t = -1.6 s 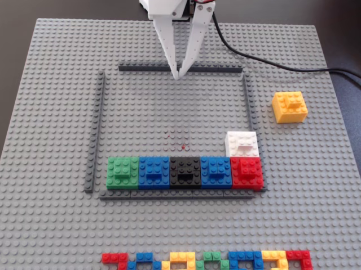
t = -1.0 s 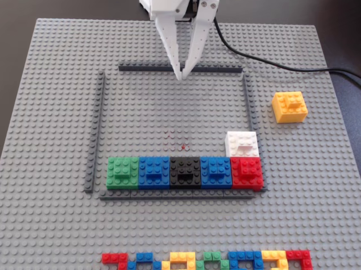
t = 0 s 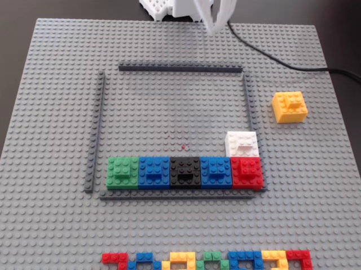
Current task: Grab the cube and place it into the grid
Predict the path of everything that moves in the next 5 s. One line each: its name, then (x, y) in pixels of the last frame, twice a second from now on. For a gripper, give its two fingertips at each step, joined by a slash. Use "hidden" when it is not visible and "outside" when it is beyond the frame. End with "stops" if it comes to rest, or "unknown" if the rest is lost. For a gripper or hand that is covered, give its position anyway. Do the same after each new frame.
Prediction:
white robot gripper: (212, 34)/(217, 32) (240, 41)/(245, 39) (269, 49)/(274, 46) (297, 56)/(302, 53) (293, 82)/(322, 80) (287, 98)/(335, 96) (285, 102)/(332, 100) (281, 103)/(329, 101) (283, 99)/(331, 98) (285, 96)/(333, 94) (288, 98)/(334, 97)

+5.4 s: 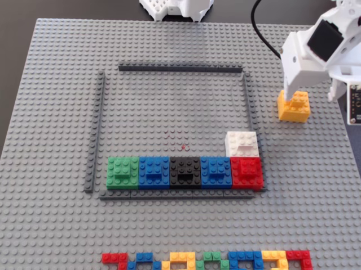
yellow Lego cube: (294, 106) (292, 101) (285, 95) (259, 78) (232, 62) (223, 94) (213, 127) (211, 138) (213, 143) stops
white robot gripper: (287, 101)/(331, 101) (287, 96)/(317, 96) (282, 89)/(301, 88) (253, 70)/(274, 69) (224, 51)/(247, 49) (214, 85)/(237, 83) (204, 119)/(226, 117) (202, 130)/(223, 128) (205, 136)/(225, 135) (205, 139)/(226, 137) (205, 141)/(227, 139)

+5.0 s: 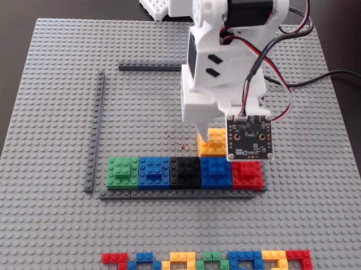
white robot gripper: (205, 141)/(227, 139) (203, 141)/(225, 139) (204, 141)/(227, 140) (205, 143)/(227, 141) (205, 144)/(226, 141) (205, 130)/(224, 128) (217, 86)/(224, 83) (217, 28)/(222, 25) outside (191, 62)/(195, 60) (187, 80)/(191, 78)

